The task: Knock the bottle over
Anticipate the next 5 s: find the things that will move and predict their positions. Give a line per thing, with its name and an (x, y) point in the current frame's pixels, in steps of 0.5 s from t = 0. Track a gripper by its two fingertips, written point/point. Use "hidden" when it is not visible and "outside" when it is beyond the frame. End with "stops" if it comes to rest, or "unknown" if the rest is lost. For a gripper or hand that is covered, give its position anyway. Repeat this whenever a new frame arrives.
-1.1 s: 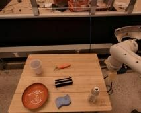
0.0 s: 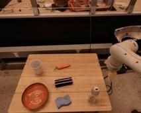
robot's right gripper: (109, 81)/(105, 65) (109, 81)/(105, 65) (109, 81)/(105, 65) (109, 81)/(105, 65) (109, 81)/(105, 65) (109, 84)/(104, 68) (108, 88)/(103, 71) (107, 91)/(101, 74) (106, 93)/(100, 76) (104, 96)/(98, 78) (103, 98)/(96, 80)

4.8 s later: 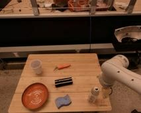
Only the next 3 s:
small clear plastic bottle: (94, 95) (94, 95) (94, 95) (94, 95) (90, 95) (87, 95) (85, 96)
robot's right gripper: (104, 97)/(97, 79) (103, 99)/(96, 80) (102, 99)/(95, 81) (100, 97)/(95, 84) (98, 95)/(94, 87) (92, 93)/(92, 91) (87, 91)/(86, 90)

